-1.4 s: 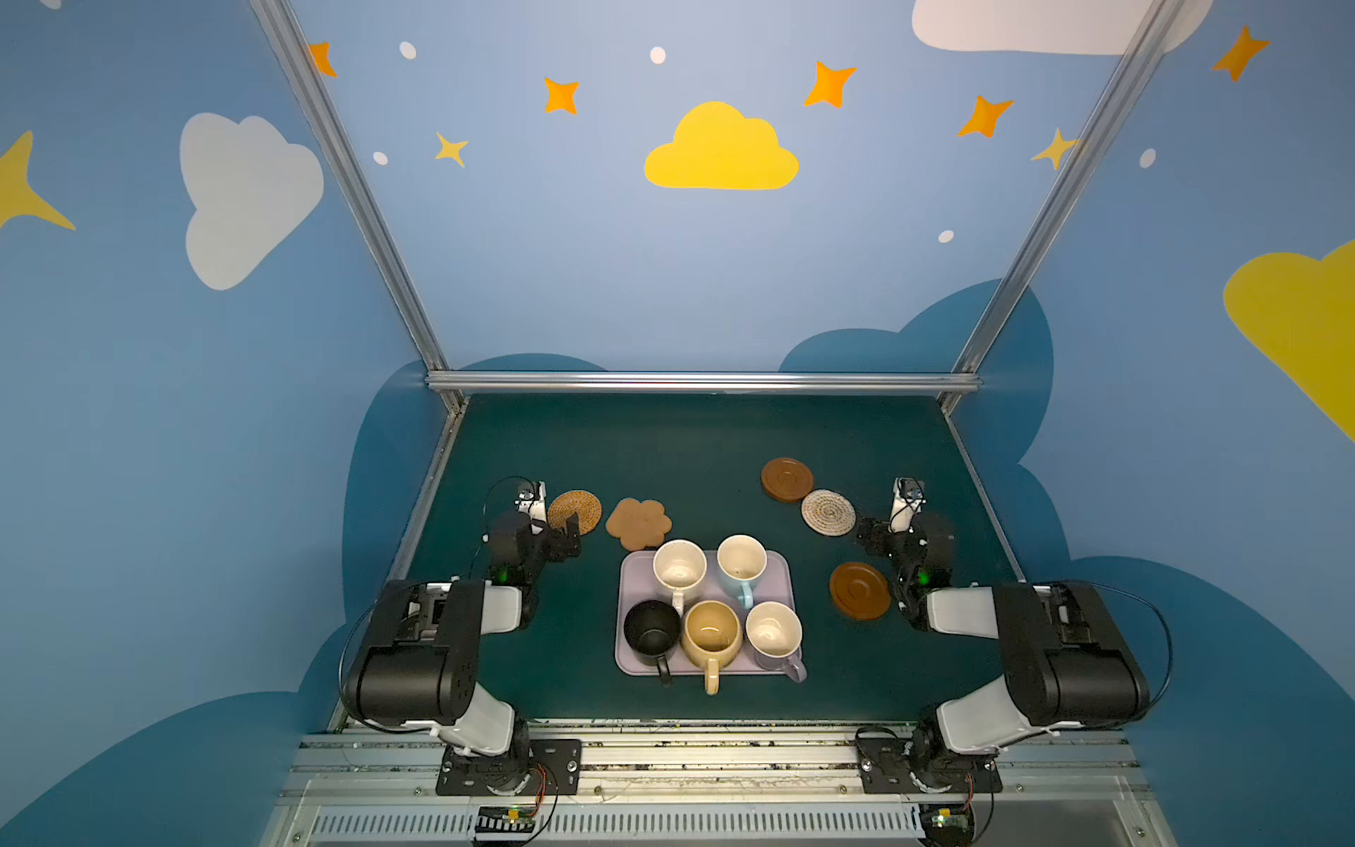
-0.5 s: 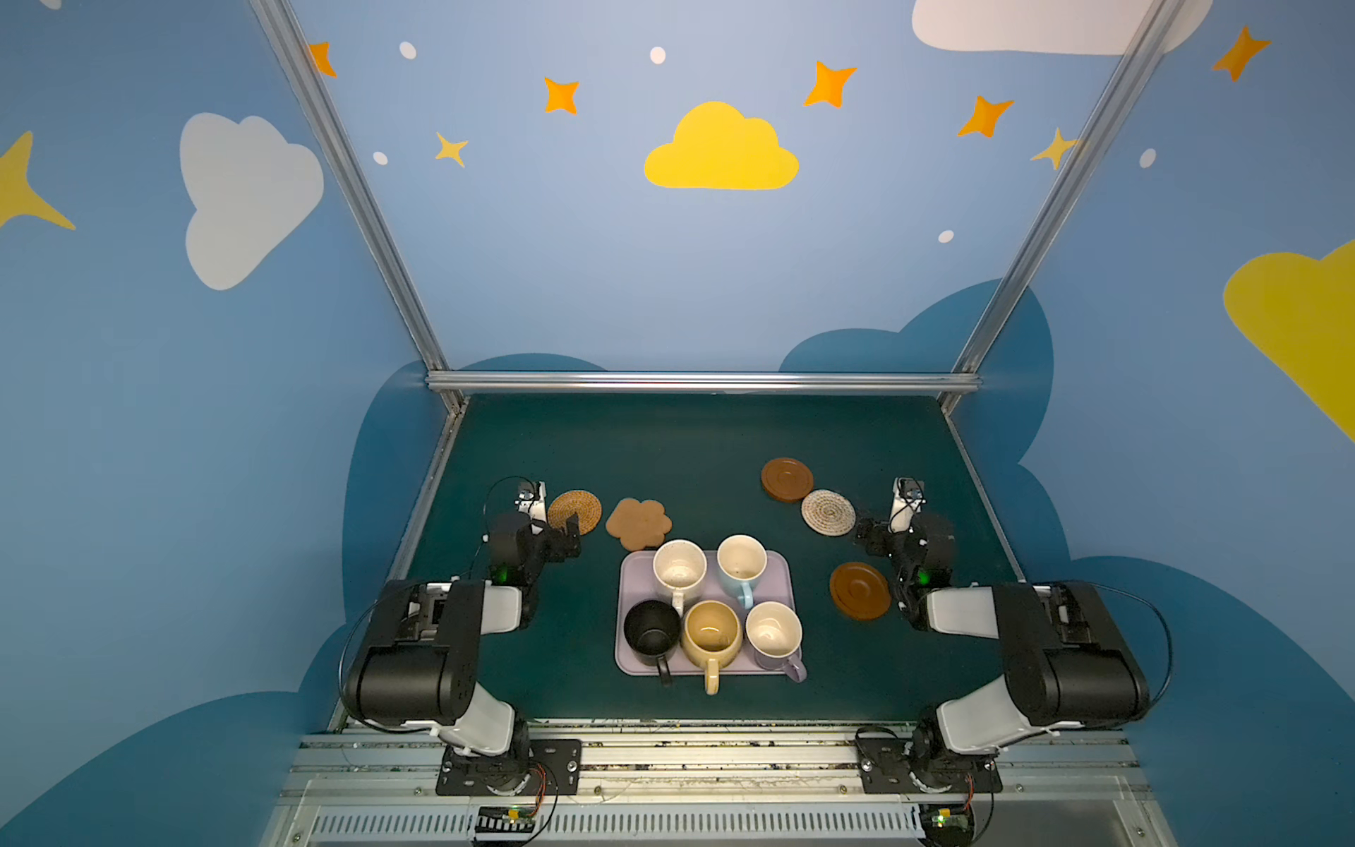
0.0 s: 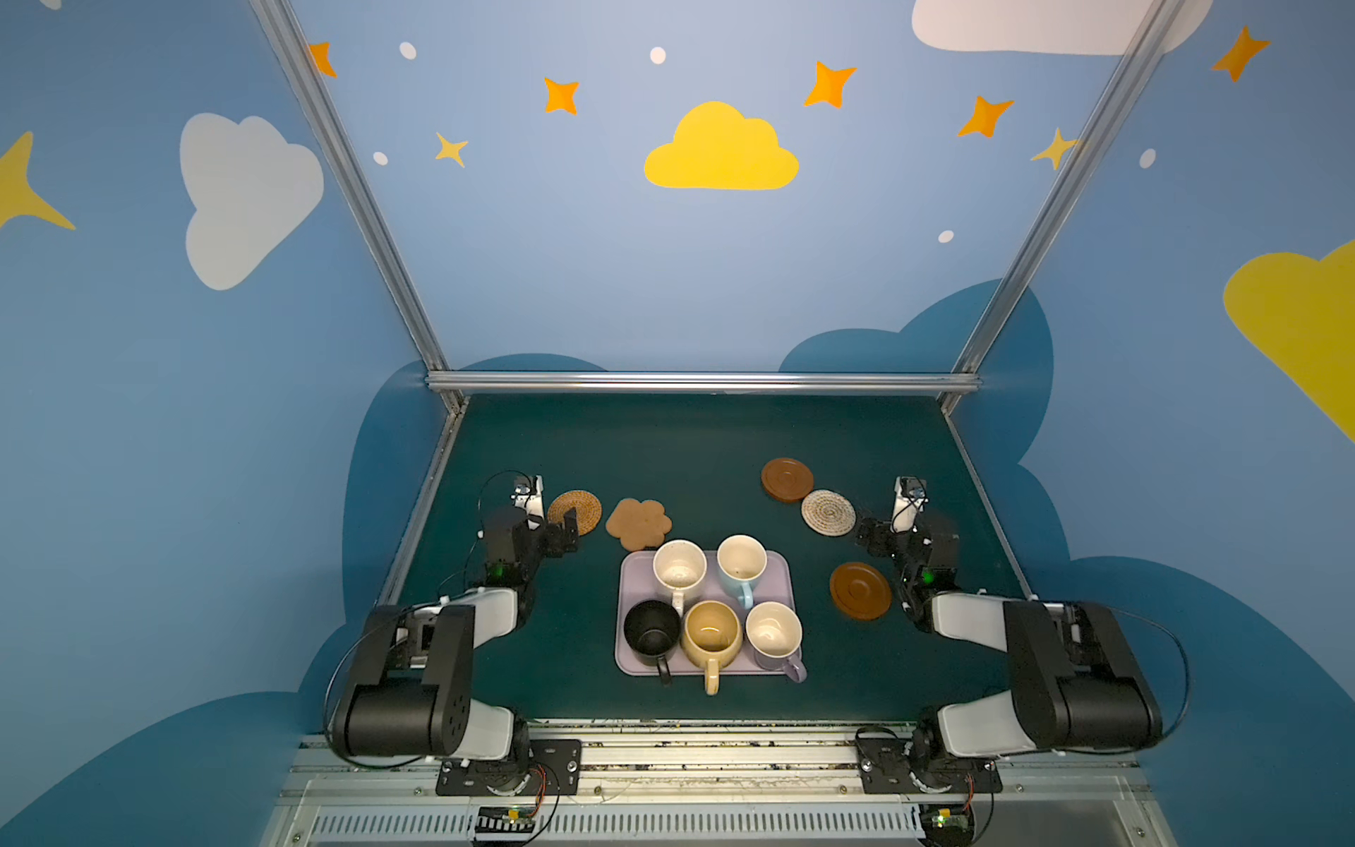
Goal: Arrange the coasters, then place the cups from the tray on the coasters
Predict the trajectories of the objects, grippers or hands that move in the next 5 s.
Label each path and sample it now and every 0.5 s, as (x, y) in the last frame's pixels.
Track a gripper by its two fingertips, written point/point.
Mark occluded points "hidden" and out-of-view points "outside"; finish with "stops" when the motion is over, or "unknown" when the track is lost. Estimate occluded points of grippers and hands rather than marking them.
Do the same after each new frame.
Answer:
left gripper: (576, 523)/(572, 508) (582, 512)/(577, 492) (588, 500)/(582, 476) (595, 508)/(591, 487) (595, 517)/(593, 504) (601, 512)/(599, 502) (616, 504)/(614, 493) (620, 504)/(618, 491) (630, 511)/(625, 500) (641, 526)/(638, 516) (641, 531)/(639, 523)
right gripper: (857, 534)/(864, 519) (818, 504)/(824, 490) (778, 475)/(784, 461) (714, 470)/(720, 457) (673, 502)/(677, 487) stops

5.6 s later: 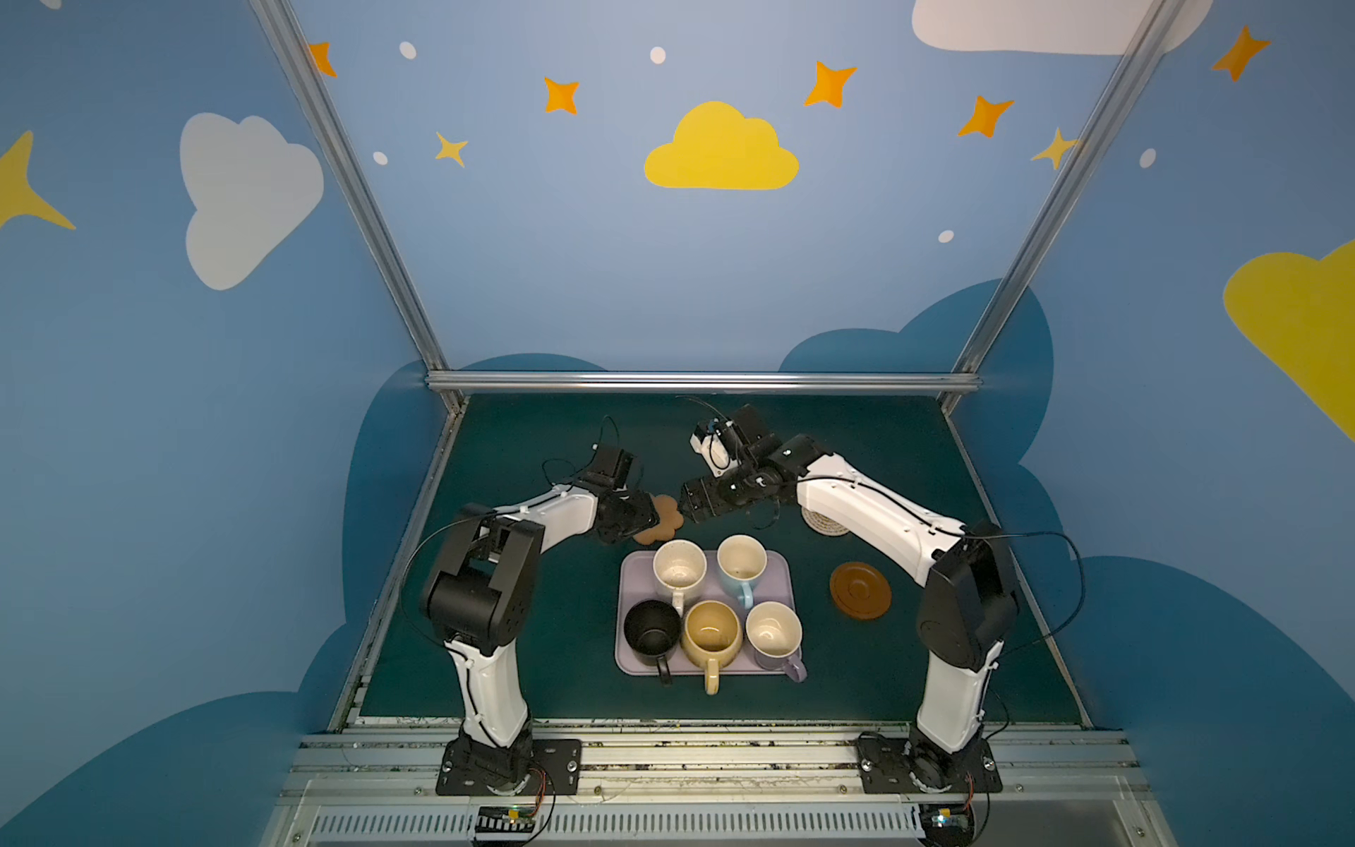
left gripper: (652, 523)/(650, 517) (663, 515)/(661, 508) (671, 508)/(669, 502) (675, 505)/(673, 498) (683, 487)/(680, 478) (714, 455)/(708, 443) (739, 454)/(731, 441) (743, 460)/(735, 448) (746, 467)/(739, 455) (744, 472)/(737, 459) (737, 475)/(731, 462)
right gripper: (680, 506)/(684, 493) (688, 506)/(692, 493) (694, 502)/(699, 489) (698, 498)/(702, 486) (721, 488)/(726, 476) (755, 471)/(761, 458) (769, 470)/(773, 458) (769, 476)/(770, 464) (769, 483)/(767, 470) stops

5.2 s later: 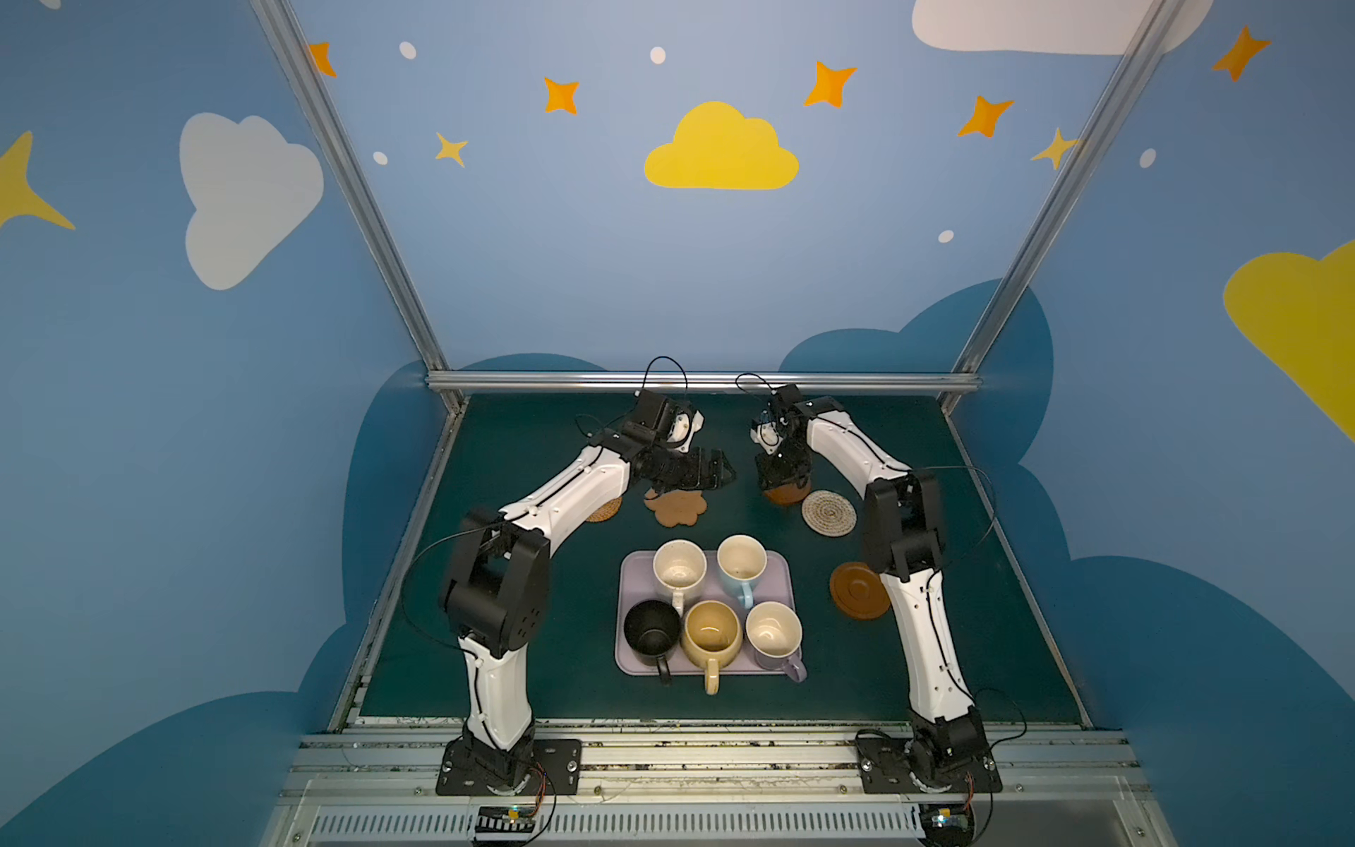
round brown wooden coaster: (785, 483) (766, 495) (749, 503) stops
left gripper: (735, 476)/(728, 464) (724, 470)/(718, 457) (721, 472)/(714, 459) (718, 474)/(712, 461) (718, 473)/(711, 461) (718, 472)/(711, 459) (718, 468)/(712, 455) (718, 458)/(711, 445) (716, 457)/(710, 444) (727, 461)/(720, 448) (748, 468)/(742, 455)
right gripper: (766, 487)/(764, 474) (749, 498)/(747, 485) (732, 505)/(730, 492) (725, 504)/(723, 492) (725, 502)/(723, 489) (726, 500)/(724, 487) (728, 485)/(728, 471) (740, 462)/(743, 447) (773, 470)/(780, 455) (802, 496)/(808, 482) (811, 502)/(815, 488)

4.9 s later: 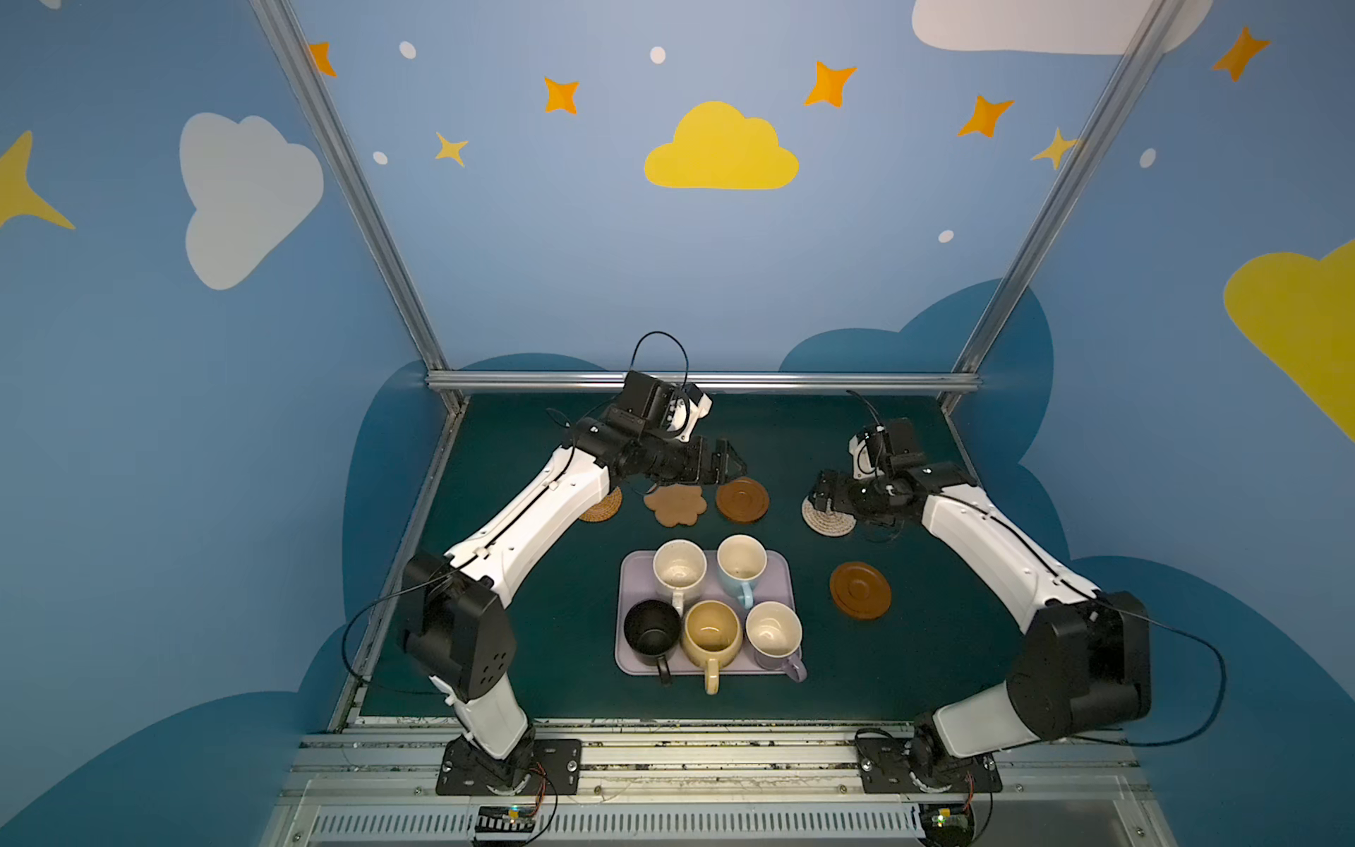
left gripper: (745, 468)/(739, 455) (760, 468)/(754, 455) (760, 465)/(756, 452) (760, 464)/(756, 451) (756, 465)/(752, 452) (750, 467)/(744, 453) (744, 465)/(738, 450) (739, 459)/(733, 445) (723, 470)/(713, 454) (742, 496)/(731, 481) (755, 524)/(746, 510)
right gripper: (809, 500)/(813, 485) (820, 513)/(824, 498) (833, 520)/(835, 506) (836, 520)/(836, 508) (826, 516)/(826, 506) (819, 511)/(819, 500) (821, 495)/(823, 483) (828, 474)/(832, 459) (851, 501)/(857, 486) (843, 548)/(852, 534) (837, 578)/(842, 562)

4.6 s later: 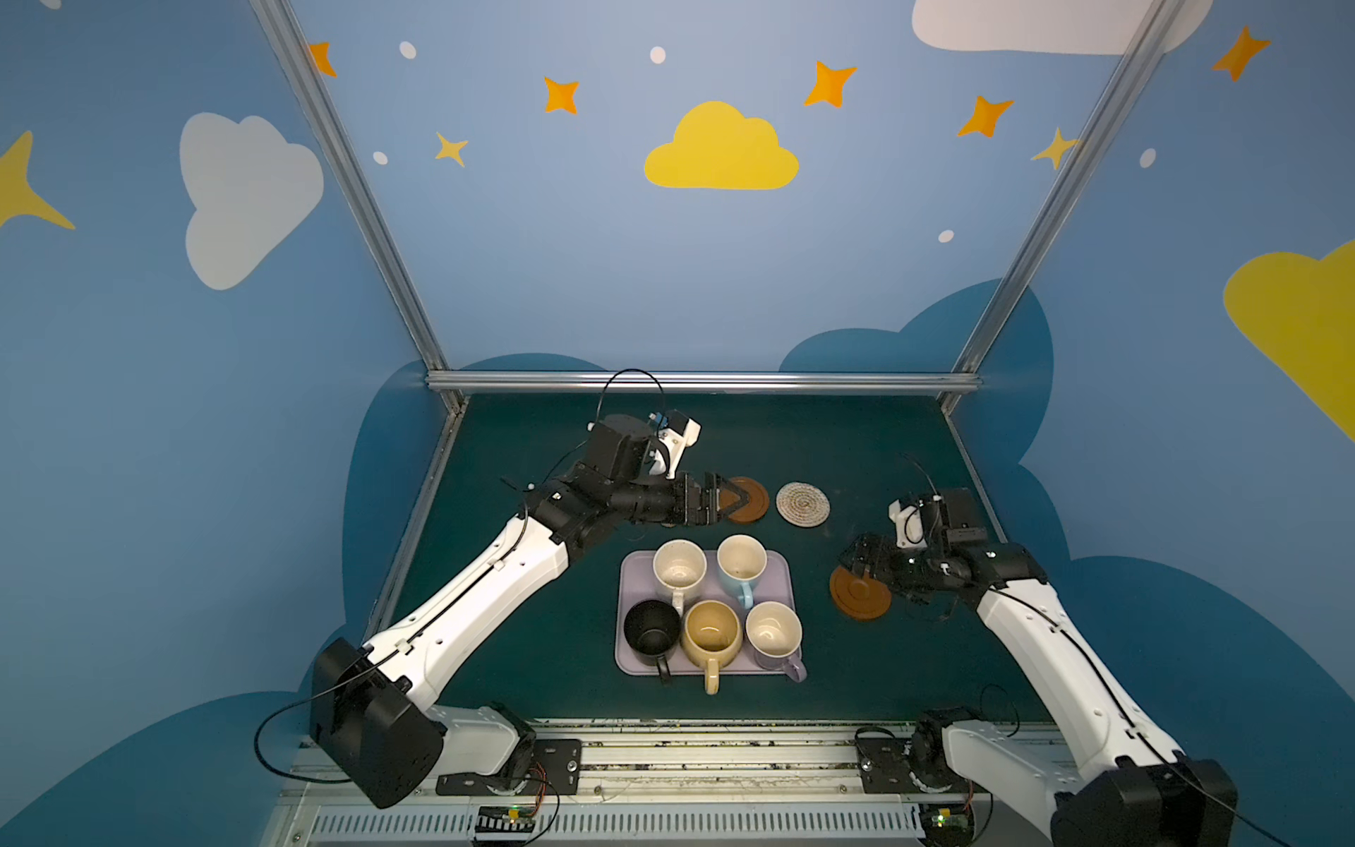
round brown wooden coaster: (860, 591) (860, 591) (860, 591) (860, 592) (862, 590) (869, 578) (870, 555) (866, 534) (866, 528) (865, 520) (864, 514)
left gripper: (747, 502)/(737, 487) (757, 529)/(748, 516) (764, 548)/(756, 535) (766, 555)/(758, 542) (766, 554)/(758, 541) (766, 549)/(757, 537) (764, 537)/(756, 524) (763, 518)/(757, 505) (769, 497)/(763, 483) stops
right gripper: (841, 559)/(849, 544) (836, 582)/(840, 566) (835, 592)/(836, 577) (837, 591)/(836, 579) (840, 587)/(838, 577) (846, 573)/(844, 562) (850, 549)/(848, 539) (847, 528)/(845, 518) (847, 521)/(845, 511) (846, 514)/(844, 503) (845, 507)/(843, 497)

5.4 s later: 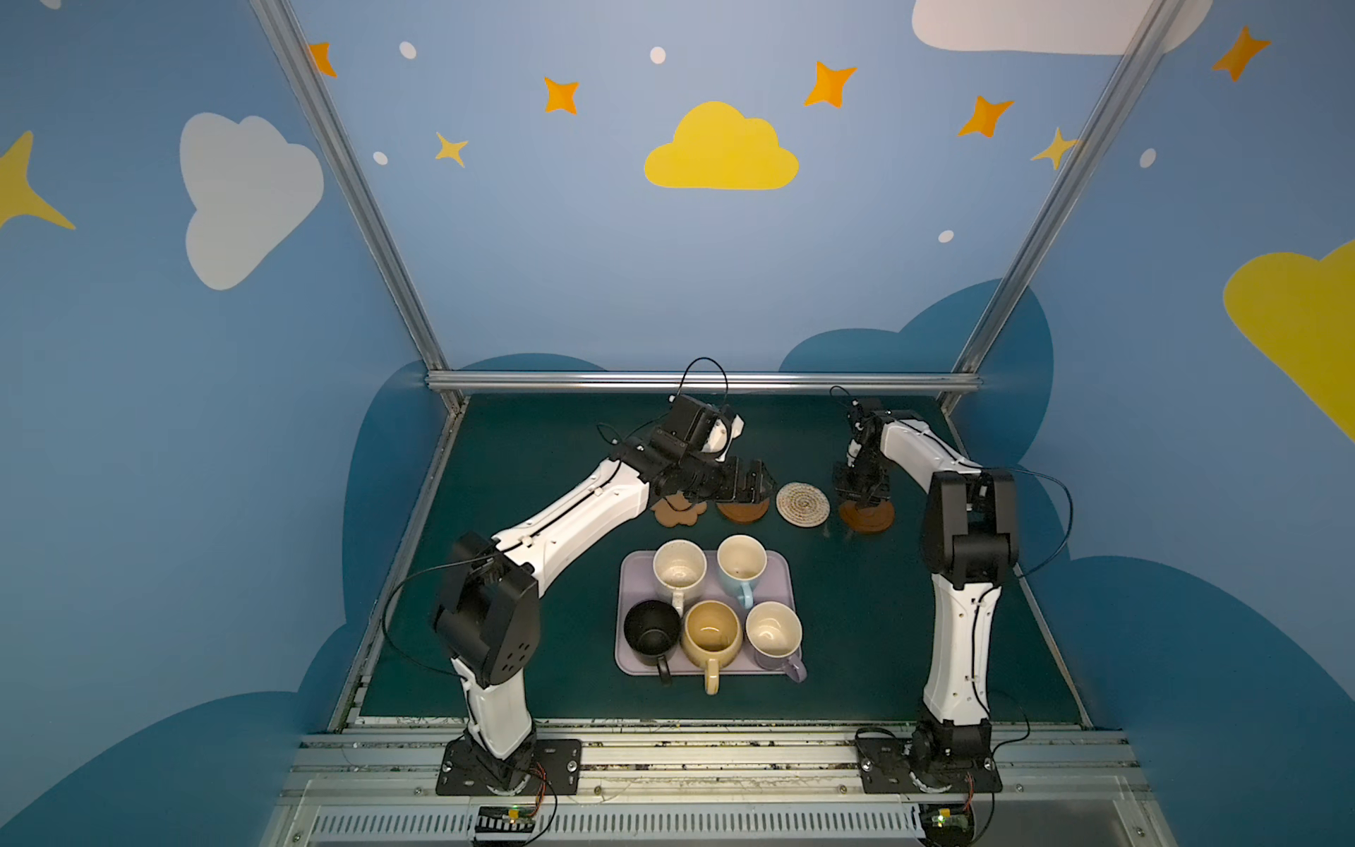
left gripper: (771, 489)/(766, 476) (770, 489)/(766, 476) (763, 487)/(758, 472) (737, 506)/(728, 491) (708, 545)/(702, 529) (696, 572)/(692, 555) (693, 584)/(694, 567) (685, 594)/(694, 579) (679, 600)/(693, 591) (675, 604)/(690, 600) (673, 606)/(688, 603)
right gripper: (845, 504)/(843, 493) (844, 500)/(842, 488) (836, 483)/(837, 468) (829, 474)/(835, 460) (784, 515)/(794, 501) (746, 553)/(757, 539) stops

